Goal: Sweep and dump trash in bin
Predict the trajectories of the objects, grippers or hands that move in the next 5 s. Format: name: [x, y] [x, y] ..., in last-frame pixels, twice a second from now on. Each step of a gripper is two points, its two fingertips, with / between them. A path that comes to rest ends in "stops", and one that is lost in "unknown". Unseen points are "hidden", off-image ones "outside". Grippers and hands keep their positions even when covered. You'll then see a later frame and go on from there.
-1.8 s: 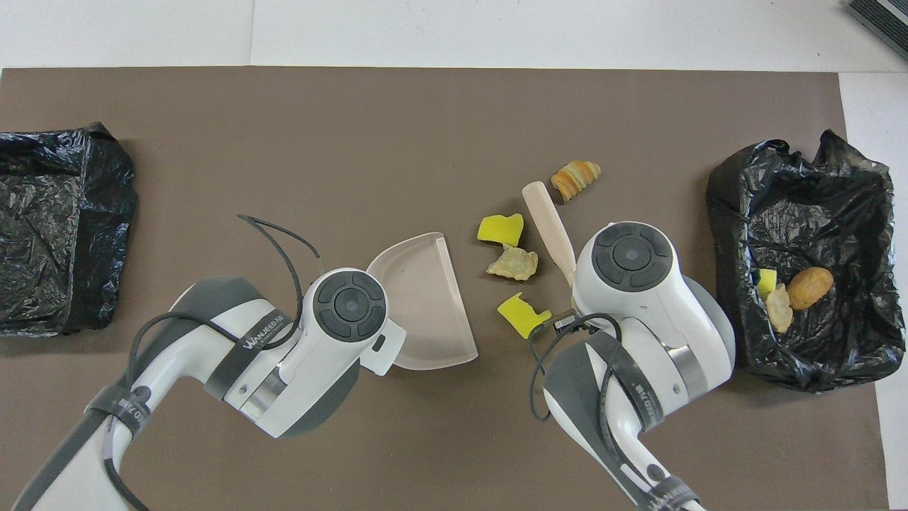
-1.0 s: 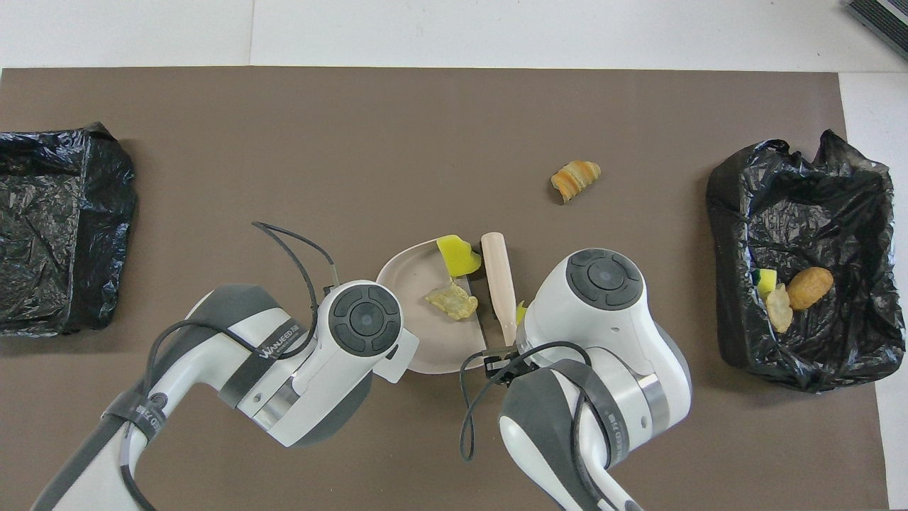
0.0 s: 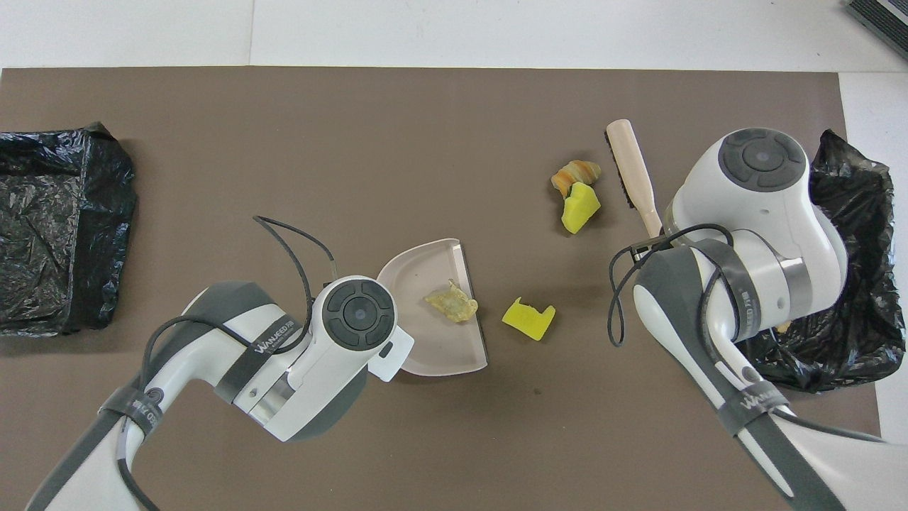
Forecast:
beige hand brush: [650, 213] [635, 195] [612, 217] [576, 272] [575, 301] [552, 322] [510, 335] [460, 327] [528, 310] [600, 259] [588, 245]
yellow-green sponge piece: [580, 207] [580, 207] [572, 219] [544, 262] [532, 281] [514, 289] [483, 295] [444, 288] stops
yellow-green sponge piece: [528, 318] [528, 318] [528, 318] [527, 317] [526, 317] [511, 326] [495, 336] [483, 314] [484, 308] [485, 304] [485, 300]
striped croissant piece: [575, 177] [575, 177] [560, 191] [529, 214] [516, 223] stops
pale crumpled food scrap: [451, 302] [451, 302] [443, 298] [439, 296] [438, 295] [438, 295] [438, 295] [413, 288] [409, 282] stops
robot's right gripper: [670, 261]/[654, 265] [660, 231]/[645, 237] [641, 248]/[628, 255] [585, 330]/[570, 333] [599, 351]/[584, 353] [565, 380]/[550, 381] [481, 396]/[466, 395] [447, 394]/[431, 392] [529, 392]/[511, 391] [640, 307]/[624, 313] [594, 293]/[581, 299]

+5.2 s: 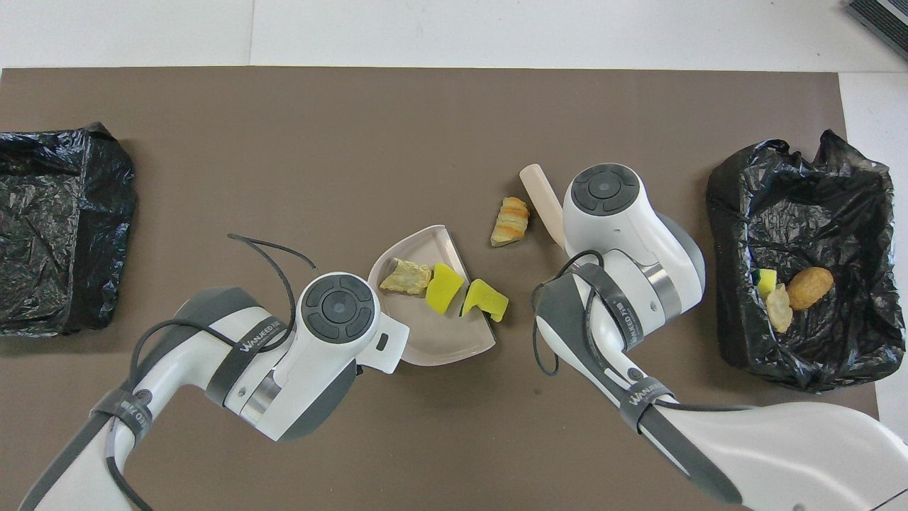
beige dustpan: [411, 304] [402, 311] [406, 308] [407, 306] [394, 303] [342, 303] [300, 358] [314, 371] [339, 363] [358, 354] [362, 354]
beige hand brush: [575, 246] [515, 309] [485, 322] [473, 331] [495, 335] [509, 360] [482, 394] [462, 386] [442, 385] [412, 378] [411, 385]
yellow-green sponge piece: [444, 288] [422, 310] [408, 343] [404, 367] [414, 375] [414, 375] [414, 375] [414, 375] [416, 373] [394, 364] [387, 370]
yellow-green sponge piece: [485, 299] [462, 317] [449, 337] [440, 351] [429, 348] [383, 349] [345, 401] [356, 414] [376, 404] stops
striped croissant piece: [511, 221] [467, 267] [444, 289] [426, 303] [409, 303] [360, 305] [319, 360] [332, 373] [353, 364] [372, 352] [378, 352]
pale crumpled food scrap: [406, 277] [395, 294] [402, 313] [404, 324] [386, 320] [333, 322] [287, 374] [302, 386] [326, 377] [345, 364] [348, 363]
robot's left gripper: [338, 347]/[331, 331] [322, 359]/[314, 343] [335, 337]/[330, 321] [341, 329]/[338, 312] [315, 330]/[312, 313] [249, 330]/[245, 312] [204, 394]/[201, 375] [229, 402]/[226, 384] [265, 383]/[263, 365] [282, 364]/[282, 346] [281, 362]/[282, 344]
robot's right gripper: [574, 320]/[561, 326] [530, 377]/[515, 380] [485, 389]/[470, 390] [482, 389]/[466, 390] [514, 396]/[497, 397] [511, 440]/[494, 439] [482, 468]/[465, 466] [459, 455]/[443, 452] [409, 449]/[394, 445] [394, 444]/[379, 440] [395, 458]/[378, 455]

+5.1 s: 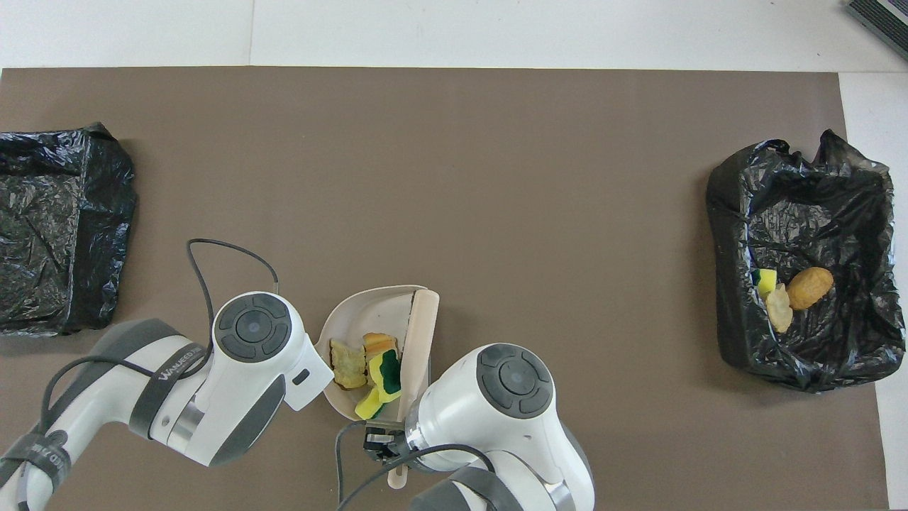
beige dustpan: [362, 355] [358, 356] [348, 350] [292, 291] [229, 251] [114, 226] [8, 223] [0, 232] hidden hidden hidden
beige hand brush: [413, 387] [432, 392] [450, 399] [469, 397] [462, 408] [455, 415] stops
yellow-green sponge piece: [386, 373] [404, 376] [396, 365] [343, 304] [285, 255] [167, 225] [35, 225] [7, 234] [13, 229] stops
yellow-green sponge piece: [373, 402] [381, 406] [369, 398] [318, 343] [257, 303] [139, 282] [36, 277] hidden hidden [0, 304] hidden
striped croissant piece: [379, 353] [376, 359] [364, 351] [311, 295] [250, 255] [132, 231] [26, 224] hidden hidden [1, 244] [1, 244]
pale crumpled food scrap: [348, 363] [343, 365] [331, 357] [277, 303] [215, 264] [101, 244] [3, 241] hidden hidden hidden hidden
robot's left gripper: [281, 363]/[282, 345] [278, 363]/[280, 345] [266, 356]/[268, 338] [203, 305]/[206, 287] [107, 252]/[110, 233] outside outside outside outside outside outside
robot's right gripper: [405, 462]/[388, 459] [432, 469]/[414, 467] [460, 483]/[441, 483] [487, 472]/[469, 471] [464, 486]/[447, 486] [462, 480]/[446, 480] [462, 479]/[447, 480] [481, 474]/[433, 476] [510, 419]/[455, 421] [594, 330]/[538, 321] [639, 277]/[580, 269]

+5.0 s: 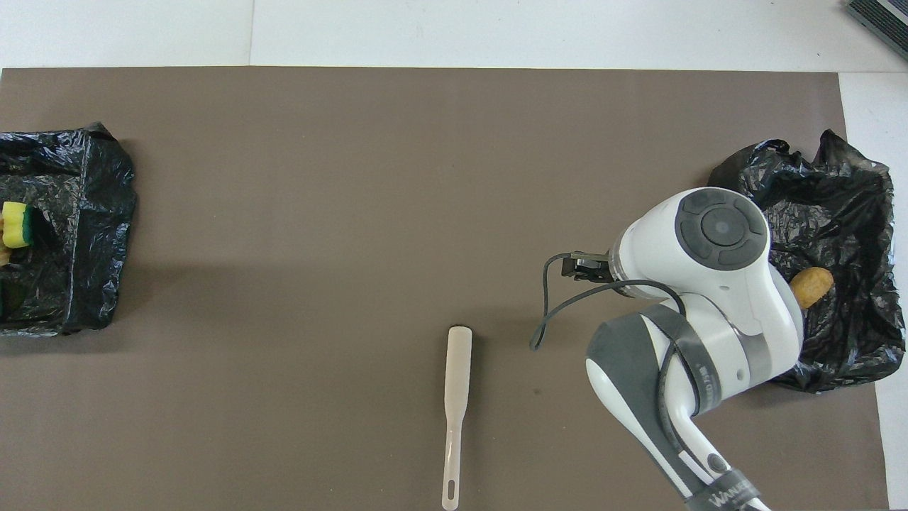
beige dustpan: hidden hidden hidden [67, 208] [223, 208] [288, 200] [402, 184] [438, 181] [451, 207] [458, 221] [458, 221]
robot's left gripper: outside outside outside [6, 228]/[5, 206] [151, 263]/[139, 247] [287, 265]/[270, 256] [409, 264]/[390, 261] [446, 245]/[428, 245] [455, 276]/[438, 276] [459, 263]/[410, 266] [368, 213]/[313, 221]
robot's right gripper: [637, 279]/[579, 271] [686, 250]/[619, 242] [819, 237]/[737, 233] outside/[860, 247] outside/[854, 248] outside/[857, 255] outside/[839, 255] stops

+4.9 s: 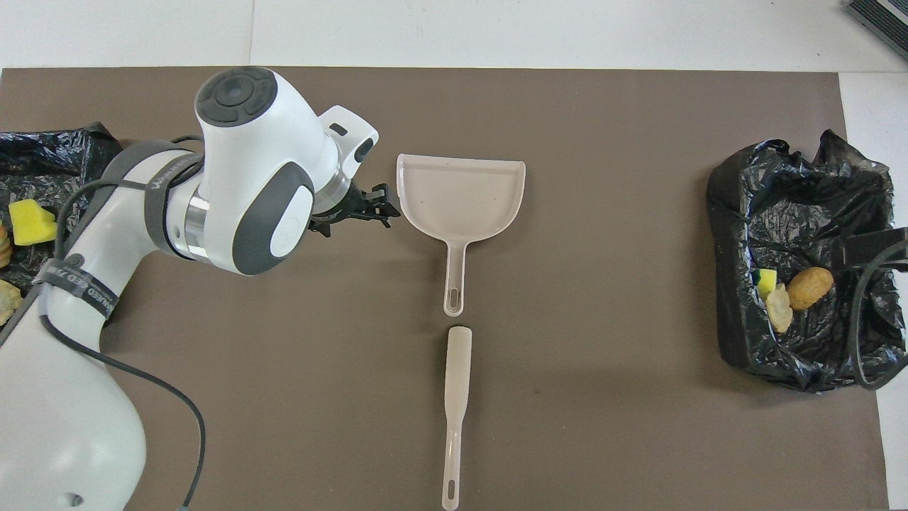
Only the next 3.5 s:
robot's left gripper: [385, 220]/[330, 229] [271, 201]/[213, 201] [171, 219]/[106, 211] [134, 236]/[62, 228] [116, 244]/[40, 234] [112, 245]/[35, 235] [87, 260]/[6, 252] [91, 261]/[11, 252]
robot's right gripper: outside/[836, 259] outside/[835, 261] outside/[839, 262] [902, 270]/[820, 266] [894, 273]/[813, 270] [894, 273]/[813, 270] [894, 274]/[813, 271] [899, 264]/[818, 260]

